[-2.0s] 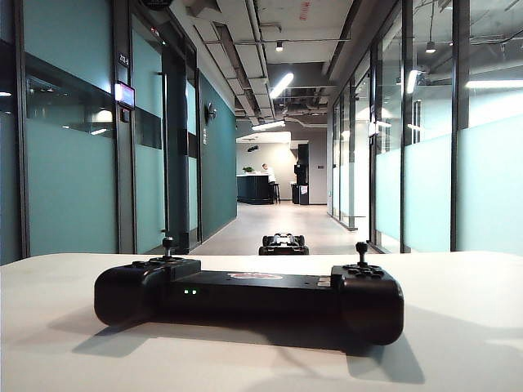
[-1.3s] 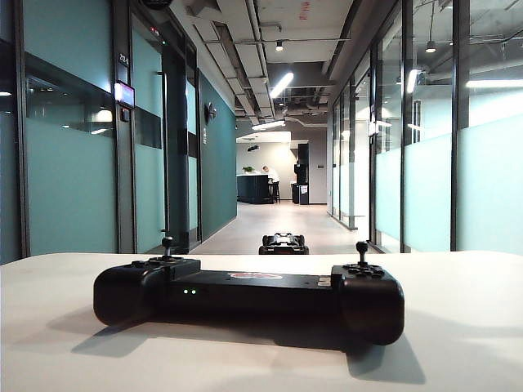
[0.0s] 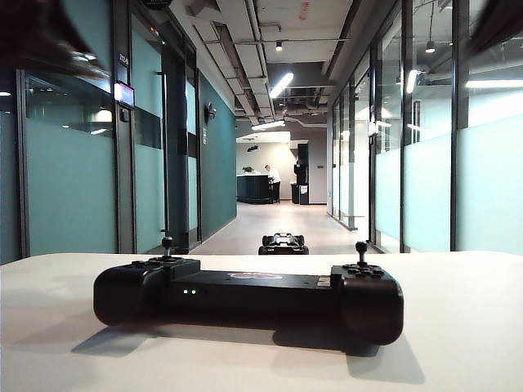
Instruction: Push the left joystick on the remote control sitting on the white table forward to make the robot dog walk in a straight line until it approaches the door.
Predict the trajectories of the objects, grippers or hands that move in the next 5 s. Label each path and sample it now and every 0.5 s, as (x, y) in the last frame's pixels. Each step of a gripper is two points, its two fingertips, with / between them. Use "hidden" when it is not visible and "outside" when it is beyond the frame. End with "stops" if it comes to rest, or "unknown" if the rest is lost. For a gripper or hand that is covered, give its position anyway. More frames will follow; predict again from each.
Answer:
black remote control: (248, 300) (248, 300) (248, 300) (248, 300) (248, 300) (251, 297) (272, 300) (279, 301) stops
robot's left gripper: (106, 78)/(106, 78) (136, 102)/(136, 102) (138, 98)/(138, 98) (142, 94)/(142, 94) (144, 93)/(144, 93) (145, 98)/(145, 98) (153, 200)/(153, 200) (191, 226)/(191, 226) (197, 261)/(197, 261) (200, 265)/(200, 265) (200, 266)/(200, 266)
robot's right gripper: (485, 44)/(486, 45) (410, 151)/(411, 152) (333, 224)/(416, 249) (334, 287)/(417, 300) (324, 321)/(404, 331) (344, 335)/(399, 340) (372, 340)/(427, 343) (377, 341)/(431, 343) stops

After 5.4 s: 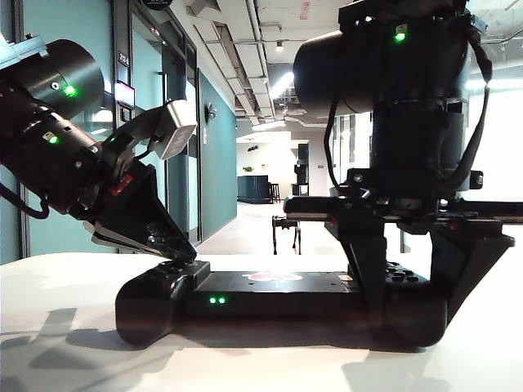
black remote control: (281, 302) (281, 302) (281, 301) (272, 297) stops
robot dog: (286, 231) (284, 223) stops
robot's left gripper: (200, 266)/(200, 266) (197, 234)/(197, 234) (138, 56)/(138, 56) outside (45, 10)/(45, 10) (10, 40)/(10, 40) outside outside outside outside outside
robot's right gripper: (377, 341)/(432, 343) (378, 342)/(433, 343) (359, 342)/(445, 344) (352, 211)/(396, 216) (393, 84)/(393, 84) (392, 1)/(392, 1) (388, 14)/(388, 14) stops

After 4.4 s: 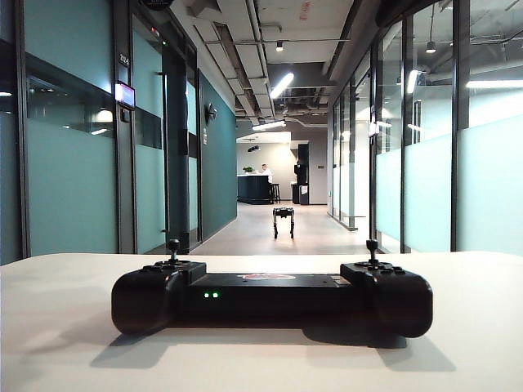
robot's right gripper: (389, 15)/(389, 15) (389, 15)/(390, 15) (389, 15)/(390, 15) (389, 15)/(390, 15) (389, 15)/(389, 15) (389, 15)/(390, 15) (469, 35)/(469, 35) outside outside stops

